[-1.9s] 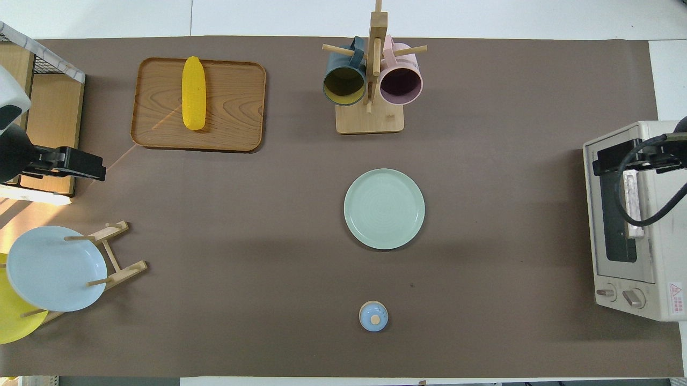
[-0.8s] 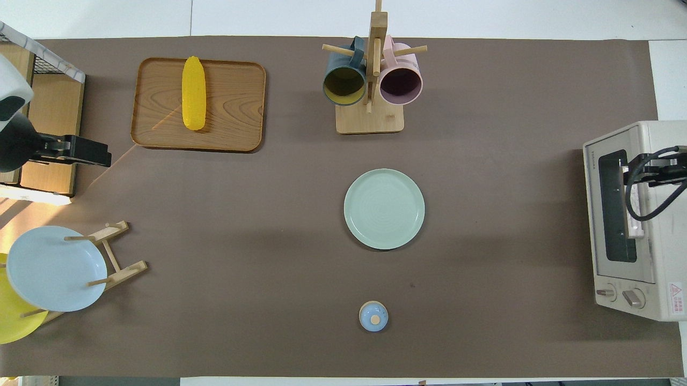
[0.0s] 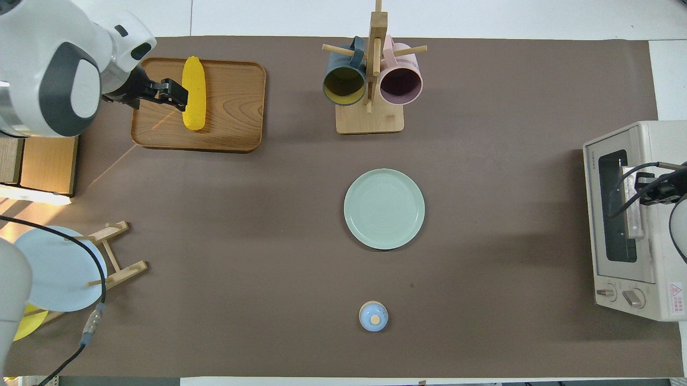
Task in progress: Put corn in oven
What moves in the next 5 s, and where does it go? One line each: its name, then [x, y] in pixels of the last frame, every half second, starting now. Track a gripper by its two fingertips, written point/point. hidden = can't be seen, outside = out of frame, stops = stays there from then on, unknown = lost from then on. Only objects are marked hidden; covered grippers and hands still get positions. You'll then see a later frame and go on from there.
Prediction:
yellow corn cob: [194, 93] [194, 93] [194, 93] [195, 93] [195, 98] [241, 141] [328, 192] [358, 203] [382, 212] [381, 209] [380, 206]
toaster oven door: [619, 204] [619, 204] [616, 204] [606, 205] [585, 206] [567, 208] [561, 209] stops
robot's left gripper: [196, 100]/[156, 98] [202, 91]/[165, 86] [209, 100]/[174, 93] [208, 104]/[188, 100] [202, 102]/[181, 100] [263, 158]/[239, 158] [363, 211]/[339, 211] [396, 223]/[374, 224] [396, 220]/[370, 222] [381, 209]/[341, 213] [252, 170]/[205, 172]
robot's right gripper: [644, 201]/[644, 200] [639, 205]/[639, 205] [635, 208]/[635, 208] [609, 208]/[609, 208] [566, 208]/[565, 208] [531, 207]/[530, 207] [520, 208]/[519, 208] [516, 212]/[515, 212] [503, 211]/[503, 211] [512, 195]/[500, 194] [457, 195]/[429, 193]

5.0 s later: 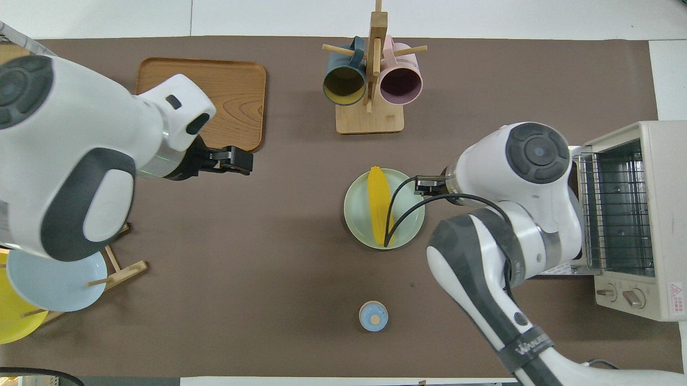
yellow corn cob: [380, 206] hidden [382, 206] [418, 199] [453, 193] hidden hidden hidden hidden hidden hidden
light green plate: [384, 209] [384, 209] [386, 209] [415, 202] [444, 195] hidden hidden hidden hidden hidden [627, 219]
robot's left gripper: [246, 169]/[199, 170] [148, 161]/[94, 161] [120, 174]/[62, 174] [115, 179]/[56, 178] [109, 170]/[48, 169] [115, 171]/[55, 170] stops
robot's right gripper: [451, 196]/[423, 194] [357, 212]/[338, 212] [353, 215]/[338, 215] [354, 217]/[352, 217] [407, 195]/[406, 195] [522, 194]/[521, 194] [583, 205]/[581, 204] [579, 212]/[575, 212] [579, 206]/[549, 204] [523, 199]/[512, 198] [508, 212]/[507, 212]

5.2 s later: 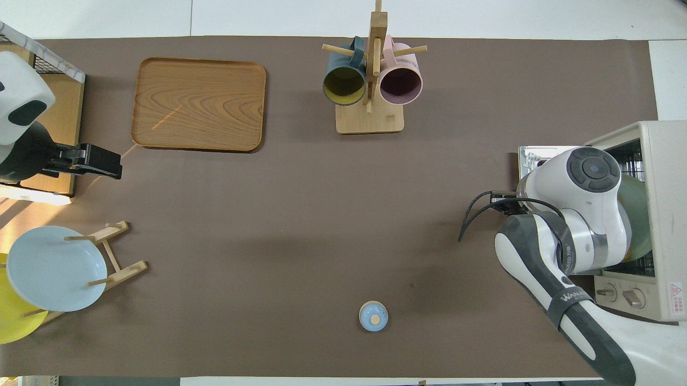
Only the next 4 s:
light green plate: [627, 219] [630, 219] [641, 219] hidden [647, 218] stops
toaster oven door: [557, 210] [561, 209] [581, 207] [612, 205] [617, 204] stops
robot's right gripper: [507, 212]/[507, 212] [522, 211]/[521, 211] [560, 203]/[560, 203] [622, 201]/[621, 201] [638, 206]/[625, 207] [669, 198]/[617, 200] [672, 181]/[615, 184] [653, 178]/[594, 180] [656, 176]/[596, 177]

